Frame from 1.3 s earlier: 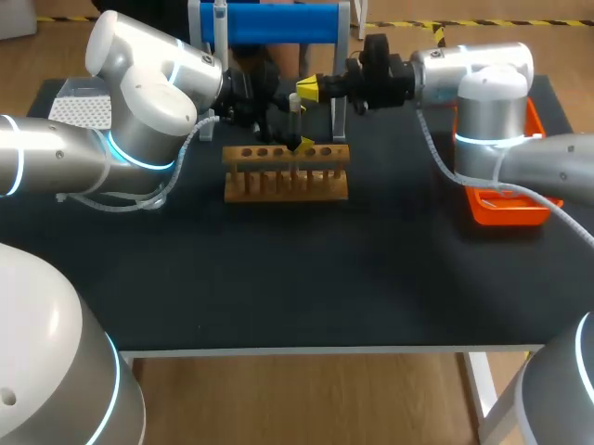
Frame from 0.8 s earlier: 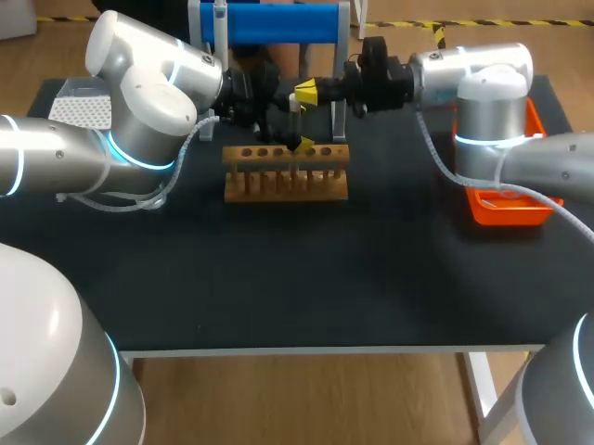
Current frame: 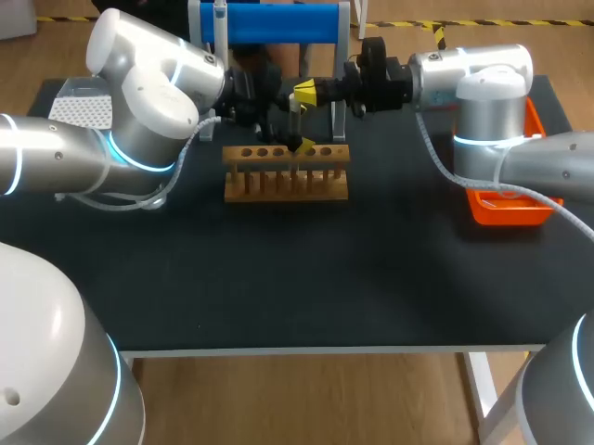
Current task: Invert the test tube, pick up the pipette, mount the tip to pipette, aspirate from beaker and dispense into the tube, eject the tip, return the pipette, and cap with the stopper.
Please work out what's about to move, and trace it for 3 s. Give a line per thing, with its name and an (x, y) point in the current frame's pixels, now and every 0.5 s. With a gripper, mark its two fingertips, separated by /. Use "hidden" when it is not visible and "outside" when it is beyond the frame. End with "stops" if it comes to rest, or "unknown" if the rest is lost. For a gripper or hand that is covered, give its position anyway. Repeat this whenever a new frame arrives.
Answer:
robot's right gripper: (291, 94)/(291, 94) (288, 94)/(288, 94) (287, 97)/(287, 97) (288, 88)/(288, 88) (314, 91)/(312, 69) (362, 124)/(364, 92) (372, 137)/(376, 105)

